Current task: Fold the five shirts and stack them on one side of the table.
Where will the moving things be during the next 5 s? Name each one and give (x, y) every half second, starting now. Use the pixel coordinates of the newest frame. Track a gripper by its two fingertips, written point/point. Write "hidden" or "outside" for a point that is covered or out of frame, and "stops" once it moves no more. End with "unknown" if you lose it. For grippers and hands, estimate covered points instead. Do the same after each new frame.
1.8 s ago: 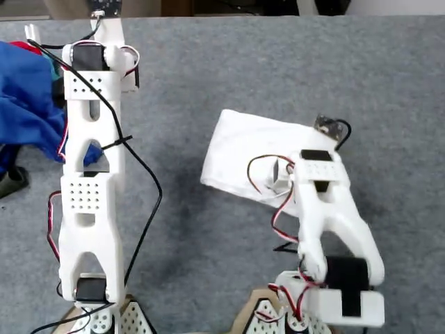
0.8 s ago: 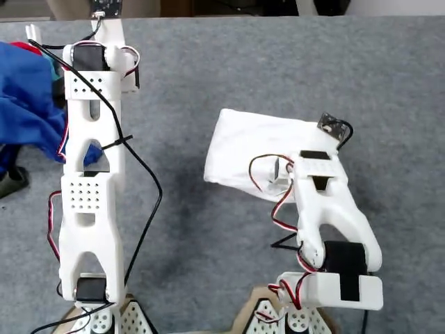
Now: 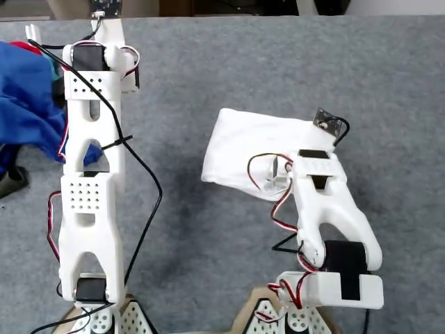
folded white shirt: (266, 159) (295, 162) (354, 214) (413, 266) stops
blue printed T-shirt: (25, 106) (25, 106) (25, 106) (25, 106) (25, 106) (25, 106) (25, 106) (43, 110) (89, 117) (135, 124) (179, 136)
left gripper: (114, 94)/(121, 95) (102, 94)/(109, 95) (102, 94)/(109, 95) (102, 94)/(109, 95) (102, 94)/(108, 95) (76, 89)/(85, 88) outside outside outside outside (188, 107)/(199, 109)
right gripper: (300, 180)/(293, 178) (335, 181)/(329, 178) outside outside outside outside (332, 160)/(317, 162) (322, 155)/(308, 157) (337, 157)/(323, 159) (353, 159)/(337, 162) (359, 154)/(344, 158)

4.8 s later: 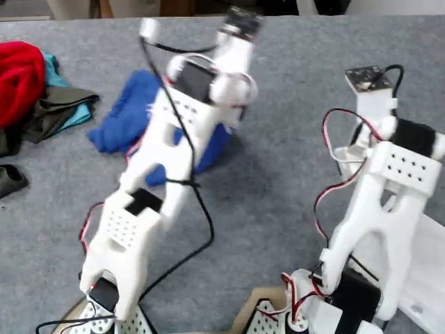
blue printed T-shirt: (163, 128) (204, 148) (229, 160) (229, 160) (225, 161) (213, 168) (205, 178) (212, 176) (215, 175) stops
left gripper: (216, 123)/(222, 125) (148, 83)/(165, 85) (123, 68)/(145, 70) (157, 93)/(176, 95) (163, 123)/(178, 123) (120, 126)/(133, 124) (90, 102)/(103, 100) (160, 105)/(170, 104) (191, 106)/(199, 105) (195, 106)/(203, 106) (200, 106)/(208, 107)
right gripper: (362, 161)/(346, 163) (355, 145)/(341, 151) (335, 137)/(321, 146) (295, 144)/(281, 152) (256, 161)/(247, 171) (209, 196)/(206, 202) (198, 214)/(196, 223) (230, 163)/(225, 173) (259, 141)/(251, 150) (286, 137)/(276, 144) (312, 134)/(301, 138)

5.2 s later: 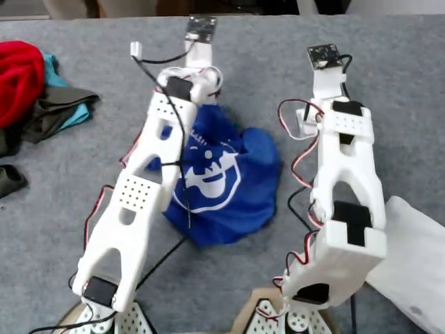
blue printed T-shirt: (218, 176) (217, 177) (215, 177) (214, 176) (215, 177) (216, 178) (217, 178) (212, 174) (198, 161) (154, 156) (139, 167)
left gripper: (202, 106)/(209, 107) (196, 113)/(206, 114) (186, 115)/(196, 116) (177, 114)/(186, 115) (180, 115)/(190, 117) (184, 117)/(193, 118) (188, 119)/(196, 120) (182, 104)/(188, 104) (155, 71)/(162, 68) (59, 66)/(64, 62) (37, 119)/(43, 116)
right gripper: (323, 133)/(311, 135) (325, 133)/(314, 135) (326, 135)/(314, 137) (325, 136)/(314, 138) (325, 135)/(314, 138) (325, 135)/(314, 137) (325, 134)/(314, 136) (325, 134)/(314, 136) (325, 133)/(314, 135) (281, 125)/(269, 132) (225, 145)/(216, 155)

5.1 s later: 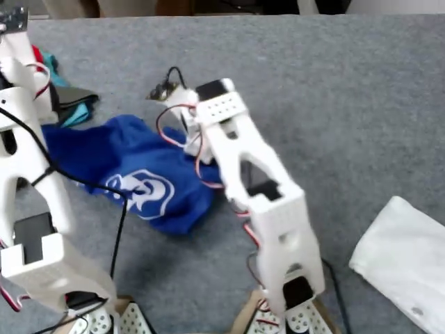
blue printed T-shirt: (138, 170) (140, 170) (143, 169) (144, 168) (144, 167) (143, 167) (132, 169) (125, 170) (124, 170) (131, 161) (154, 138)
left gripper: (38, 132)/(44, 130) (50, 150)/(59, 147) (63, 167)/(74, 164) (58, 169)/(68, 166) (40, 160)/(49, 157) (23, 152)/(30, 148) outside outside outside (0, 150)/(4, 147) (29, 118)/(34, 115)
right gripper: (213, 151)/(205, 161) (211, 145)/(202, 155) (208, 138)/(199, 148) (220, 126)/(210, 136) (243, 111)/(230, 120) (238, 113)/(224, 122) (203, 133)/(190, 144) (190, 138)/(178, 149) (186, 143)/(178, 150) (208, 115)/(204, 120) (242, 46)/(236, 51)

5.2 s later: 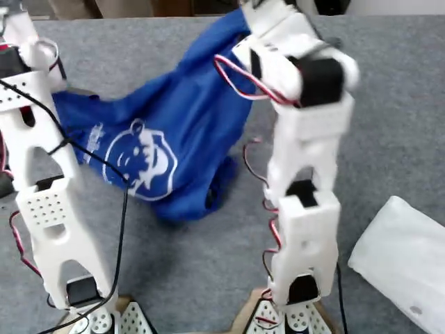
blue printed T-shirt: (165, 127) (208, 128) (233, 141) (231, 173) (218, 174) (207, 150) (204, 125) (201, 104) (201, 95) (201, 88) (197, 83)
left gripper: (48, 97)/(54, 94) (18, 61)/(23, 58) (12, 63)/(17, 59) (43, 118)/(47, 114) (64, 116)/(68, 111) (74, 78)/(78, 74) (79, 42)/(85, 38) (83, 18)/(89, 15) (85, 6)/(90, 4) (85, 3)/(91, 1) (75, 6)/(81, 3)
right gripper: (253, 15)/(248, 20) (363, 44)/(354, 45) (422, 62)/(412, 60) (405, 64)/(397, 63) (348, 46)/(341, 48) (309, 24)/(302, 27) (299, 7)/(292, 10) outside outside outside outside

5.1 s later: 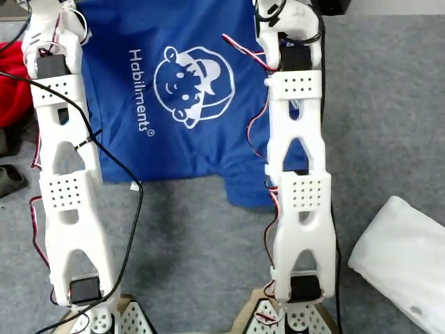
blue printed T-shirt: (196, 82) (191, 78) (194, 88) (197, 98) (202, 115) (204, 123) (205, 125) (206, 127) (204, 128) stops
left gripper: (72, 7)/(78, 3) (66, 6)/(72, 2) (72, 29)/(78, 26) (78, 53)/(84, 50) (83, 86)/(89, 84) (85, 105)/(91, 104) (90, 120)/(96, 118) (94, 138)/(100, 137) (86, 148)/(92, 147) (84, 156)/(90, 154) (83, 160)/(89, 159)
right gripper: outside outside outside outside (261, 23)/(256, 28) (271, 49)/(265, 54) (278, 58)/(272, 62) (290, 90)/(284, 95) (298, 111)/(293, 116) (300, 134)/(295, 139) (299, 148)/(293, 153)

